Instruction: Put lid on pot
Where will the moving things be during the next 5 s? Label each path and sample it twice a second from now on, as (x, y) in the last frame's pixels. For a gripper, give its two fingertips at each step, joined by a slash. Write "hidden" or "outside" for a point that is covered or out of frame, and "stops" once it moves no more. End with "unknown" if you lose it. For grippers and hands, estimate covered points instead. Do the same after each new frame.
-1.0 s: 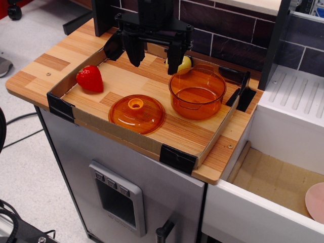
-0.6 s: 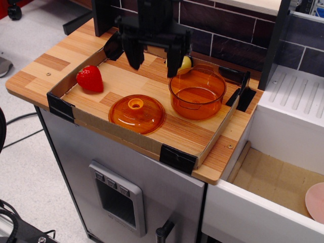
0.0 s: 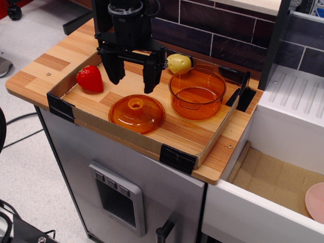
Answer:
orange transparent lid: (137, 114) (137, 114) (137, 114) (137, 114) (138, 114) (131, 100) (138, 73) (166, 78) (194, 83) (196, 81) (198, 79)
black robot gripper: (115, 84)/(148, 93) (109, 90)/(140, 101) (109, 99)/(140, 110) (117, 104)/(142, 113) (126, 109)/(144, 115) (119, 93)/(137, 98) (126, 66)/(145, 70) (155, 71)/(174, 75) (183, 76)/(202, 80) (178, 74)/(205, 80) (172, 72)/(208, 79)

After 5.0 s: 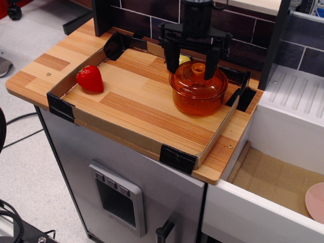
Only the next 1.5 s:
black robot gripper: (172, 72)/(208, 79) (155, 48)/(193, 52) (126, 40)/(163, 44) (126, 40)/(163, 44)

